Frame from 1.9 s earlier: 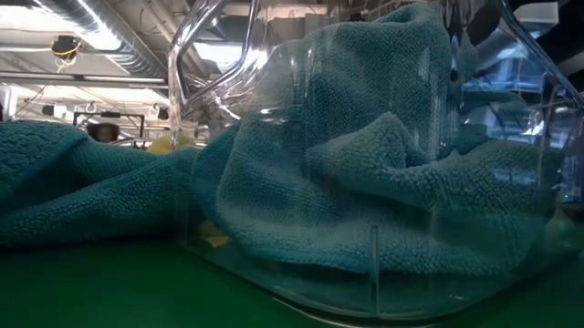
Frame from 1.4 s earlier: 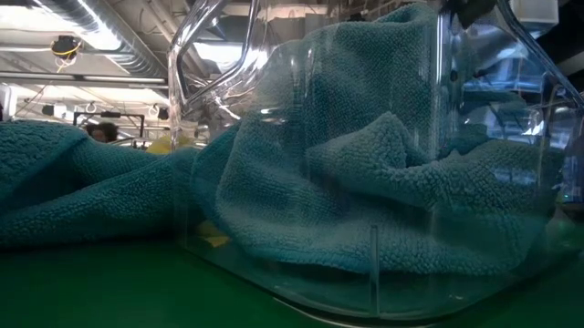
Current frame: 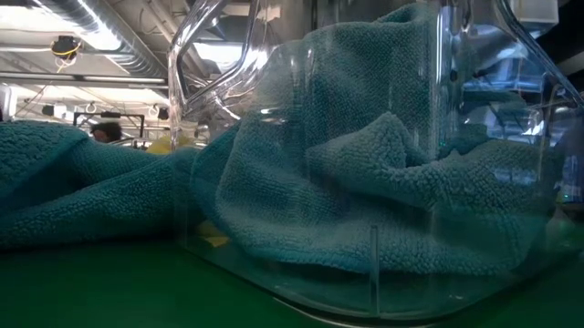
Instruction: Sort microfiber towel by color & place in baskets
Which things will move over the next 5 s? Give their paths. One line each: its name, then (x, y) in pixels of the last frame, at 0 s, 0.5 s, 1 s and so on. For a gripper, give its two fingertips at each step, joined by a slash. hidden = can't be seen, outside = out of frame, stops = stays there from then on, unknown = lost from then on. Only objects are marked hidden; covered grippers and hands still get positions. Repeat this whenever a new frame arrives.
teal towel with white mesh side: hidden hidden (392, 9) (374, 49) (359, 87) stops
teal microfiber towel: (372, 164) (372, 164) (372, 164) (370, 187) (367, 210) stops
left gripper: outside (136, 47)/(172, 29) (138, 50)/(175, 31) (139, 50)/(177, 29) (140, 50)/(177, 28) (140, 50)/(177, 28) (140, 50)/(177, 27) (140, 49)/(174, 23) (143, 59)/(169, 32) (153, 77)/(175, 48) (163, 108)/(184, 82)
right gripper: outside outside outside (365, 96)/(388, 98) (362, 139)/(388, 141) (350, 112)/(401, 120) (339, 50)/(414, 64) outside outside outside outside

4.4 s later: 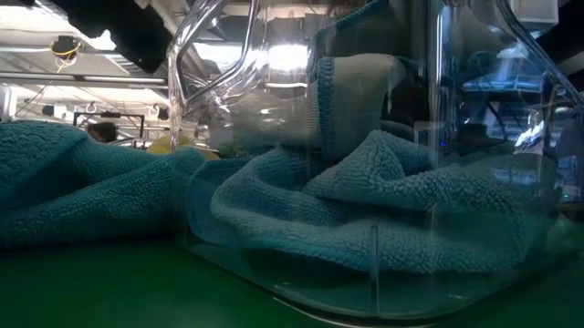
fluffy teal microfiber towel: (99, 186) (99, 186) (92, 196) (86, 206) (123, 153) (188, 59) hidden hidden (398, 19) (418, 30) (426, 37)
teal towel with white mesh side: (356, 87) (356, 87) (356, 87) (356, 87) (358, 87) (362, 89) (363, 89) (363, 90) (361, 95) (356, 104) (354, 106)
clear plastic basket: (376, 155) (376, 155) (376, 155) (376, 155) (380, 155) (386, 156) stops
left gripper: (151, 72)/(172, 42) (165, 98)/(185, 71) (155, 148)/(178, 126) (145, 197)/(172, 180) outside outside outside outside outside outside outside

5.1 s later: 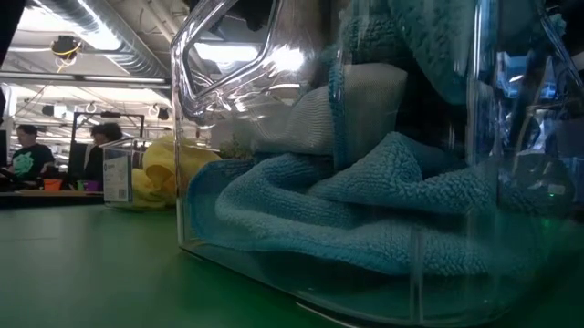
fluffy teal microfiber towel: (427, 38) (433, 45) (435, 47) (437, 49) stops
left gripper: outside outside outside outside outside outside (113, 51)/(142, 5) (116, 70)/(147, 27) (118, 94)/(151, 60) (117, 108)/(151, 80) (117, 110)/(151, 84)

